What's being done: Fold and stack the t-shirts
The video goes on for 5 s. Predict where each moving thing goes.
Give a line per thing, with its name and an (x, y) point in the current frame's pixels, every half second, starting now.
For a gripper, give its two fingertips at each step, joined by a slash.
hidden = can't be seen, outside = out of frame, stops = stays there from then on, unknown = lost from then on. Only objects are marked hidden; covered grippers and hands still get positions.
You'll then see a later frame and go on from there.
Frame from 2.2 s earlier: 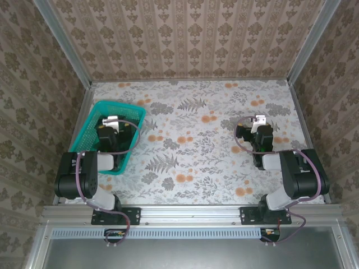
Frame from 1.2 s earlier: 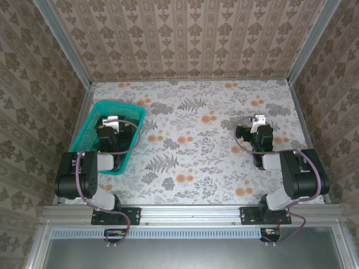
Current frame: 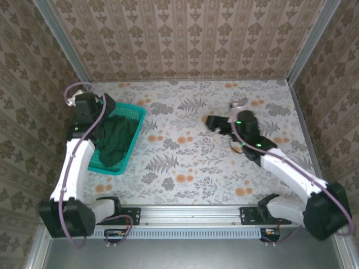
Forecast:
dark green t-shirt: (115, 139) (115, 139) (115, 139) (115, 139) (116, 133) (132, 111) (166, 123) (176, 134) (176, 137) (178, 136) (195, 135)
robot's left gripper: (90, 115)/(106, 100) (108, 134)/(119, 124) (116, 126)/(119, 122) (114, 134)/(126, 124) (116, 123)/(116, 123) (144, 65)/(144, 65) (207, 71)/(208, 72) (166, 100)/(187, 102) (106, 129)/(126, 119) (99, 134)/(117, 122) (113, 130)/(132, 121)
robot's right gripper: (209, 117)/(224, 119) (195, 145)/(210, 141) (198, 142)/(214, 139) (199, 141)/(215, 138) (200, 141)/(217, 138) (206, 138)/(224, 136) (204, 140)/(221, 136) (203, 137)/(221, 135) (174, 144)/(190, 140) (190, 142)/(190, 142) (246, 119)/(246, 120)

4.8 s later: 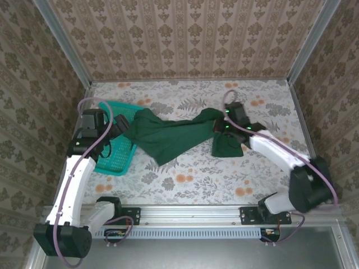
dark green t-shirt: (181, 135) (215, 136) (222, 136) (222, 136) (222, 136) (222, 136) (222, 136) (222, 136) (220, 133) (212, 121) (203, 133)
teal plastic basket: (108, 138) (108, 138) (104, 137) (95, 128) (87, 118) (83, 119) stops
robot's left gripper: (104, 133)/(122, 121) (124, 132)/(141, 127) (131, 137)/(140, 137) (127, 116)/(129, 116) (110, 114)/(112, 115) (115, 98)/(134, 103) (165, 138)/(180, 139) (184, 137)/(196, 139) (184, 134)/(184, 134) (149, 102)/(149, 102) (125, 82)/(125, 82)
robot's right gripper: (217, 124)/(217, 125) (260, 127)/(260, 127) (247, 137)/(248, 137) (245, 137)/(246, 137) (246, 137)/(246, 137) (242, 136)/(248, 140) (244, 135)/(254, 141) (245, 139)/(257, 146) (247, 143)/(248, 143) (259, 111)/(259, 111) (268, 98)/(269, 98)

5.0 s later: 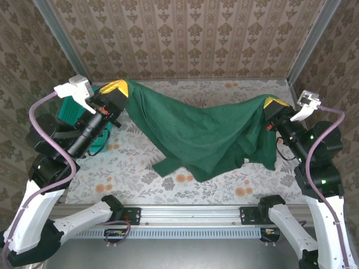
dark green t-shirt: (203, 133) (191, 118) (200, 133) (198, 129) (196, 124) (198, 123) (184, 126) (175, 131) (175, 131) (177, 129) (177, 127)
robot's left gripper: (126, 82)/(126, 82) (132, 44)/(139, 40) (149, 114)/(167, 113) (155, 153)/(170, 154) (164, 141)/(164, 141) (170, 102)/(170, 102) (155, 110)/(157, 110) (141, 108)/(155, 106) (142, 149)/(155, 146) (148, 142)/(148, 142) (143, 135)/(143, 135)
robot's right gripper: (268, 98)/(269, 98) (248, 95)/(253, 98) (248, 117)/(260, 125) (233, 142)/(244, 147) (239, 146)/(241, 147) (209, 162)/(209, 162) (169, 164)/(178, 168) (200, 136)/(210, 140) (185, 145)/(194, 143) (194, 148)/(194, 148) (224, 133)/(224, 134)

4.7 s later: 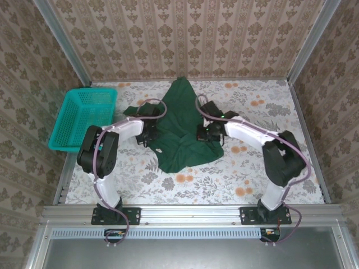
robot's left gripper: (148, 139)/(148, 139) (144, 128)/(144, 128) (133, 122)/(141, 119) (147, 132)/(162, 127) (152, 141)/(154, 140) (142, 143)/(142, 143) (133, 141)/(133, 141) (132, 128)/(138, 126) (144, 136)/(157, 134) (151, 156)/(164, 156) (154, 159)/(160, 160)
robot's right gripper: (200, 139)/(200, 139) (221, 145)/(221, 145) (188, 161)/(198, 161) (175, 114)/(184, 116) (169, 124)/(172, 124) (187, 122)/(187, 122) (223, 136)/(224, 137) (246, 143)/(253, 150) (214, 121)/(223, 125) (202, 123)/(211, 123) (207, 126)/(208, 126)

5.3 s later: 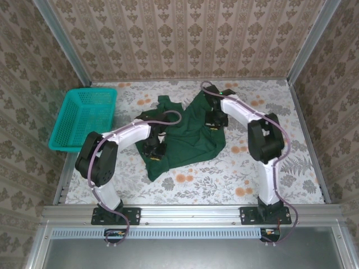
dark green t-shirt: (180, 134) (188, 138) (187, 140) (188, 133) (190, 126) (191, 119) stops
robot's left gripper: (156, 159)/(157, 159) (140, 157)/(140, 157) (124, 157)/(133, 153) (151, 134)/(160, 133) (152, 124)/(161, 123) (146, 109)/(159, 104) (139, 132)/(148, 128) (137, 152)/(146, 148) (138, 156)/(147, 152) stops
robot's right gripper: (214, 128)/(214, 128) (239, 148)/(240, 148) (247, 151)/(255, 158) (229, 133)/(233, 135) (231, 120)/(235, 123) (234, 93)/(243, 99) (243, 120)/(250, 125) (233, 132)/(240, 136) (234, 139)/(237, 141) (237, 145)/(240, 146) (238, 150)/(239, 150)

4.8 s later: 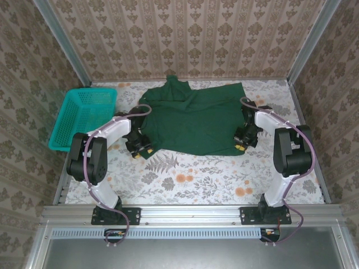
dark green t-shirt: (191, 119) (192, 120) (192, 120) (190, 121) (189, 123) (188, 123) (188, 123) (189, 123) (190, 123) (194, 118) (194, 106)
robot's left gripper: (140, 156)/(148, 152) (132, 149)/(142, 146) (133, 148)/(134, 147) (130, 162)/(130, 162) (116, 153)/(125, 148) (122, 150)/(129, 147) (125, 155)/(131, 152) (127, 157)/(129, 156) (127, 132)/(127, 132) (121, 158)/(121, 158) (123, 45)/(123, 45)
robot's right gripper: (238, 148)/(239, 148) (238, 155)/(239, 155) (239, 158)/(239, 158) (239, 157)/(240, 157) (241, 155)/(241, 156) (241, 155)/(242, 155) (243, 155)/(243, 155) (243, 155)/(244, 155) (249, 144)/(249, 145) (257, 164)/(258, 164) (280, 67)/(281, 68)

